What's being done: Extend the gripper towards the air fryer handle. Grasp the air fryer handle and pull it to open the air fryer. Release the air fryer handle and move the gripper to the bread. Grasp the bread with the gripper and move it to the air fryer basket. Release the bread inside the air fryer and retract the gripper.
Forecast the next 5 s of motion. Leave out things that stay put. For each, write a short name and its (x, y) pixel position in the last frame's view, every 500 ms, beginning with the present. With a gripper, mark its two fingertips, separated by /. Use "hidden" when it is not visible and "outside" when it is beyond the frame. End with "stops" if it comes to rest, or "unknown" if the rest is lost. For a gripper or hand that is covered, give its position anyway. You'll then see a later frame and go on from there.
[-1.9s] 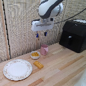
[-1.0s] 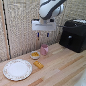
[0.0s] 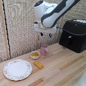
gripper: (50, 36)/(43, 35) (52, 37)/(46, 35) (56, 39)/(51, 37) (61, 40)/(56, 38) (65, 39)/(60, 37) (69, 39)/(64, 37) (72, 40)/(67, 37) (74, 40)/(69, 38) (72, 40)/(69, 40) (72, 41)/(69, 40) (70, 42)/(67, 41)

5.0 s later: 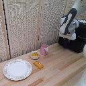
black air fryer basket: (74, 40) (73, 41) (71, 42) (69, 43) (68, 43) (66, 44) stops
gripper: (70, 42)/(67, 41) (68, 43)/(65, 42) (66, 44)/(63, 43) (64, 46)/(62, 44) (60, 47)/(58, 46) (60, 48)/(56, 46) (61, 44)/(56, 42) (61, 39)/(55, 37) (59, 39)/(52, 39) (54, 42)/(47, 42) (49, 41)/(41, 41)

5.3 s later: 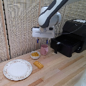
golden bread roll: (38, 65) (38, 65) (38, 65) (38, 65) (38, 65) (38, 65) (39, 65) (39, 63) (39, 54) (40, 44) (41, 36)
gripper: (46, 43)/(38, 42) (41, 49)/(33, 50) (42, 54)/(34, 56) (44, 56)/(37, 59) (44, 60)/(38, 63) (41, 62)/(35, 66) (41, 62)/(35, 66) (40, 62)/(36, 64) (39, 51)/(36, 53) (40, 41)/(36, 43) (42, 34)/(37, 36)

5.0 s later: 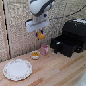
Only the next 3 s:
golden bread roll: (41, 36) (48, 30) (55, 29) (60, 30) (61, 33) (61, 37) (62, 40)
gripper: (42, 34)/(37, 36) (49, 29)/(44, 30) (56, 27)/(51, 28) (63, 29)/(58, 30) (66, 32)/(61, 33) (67, 38)/(62, 38) (65, 40)/(60, 40)

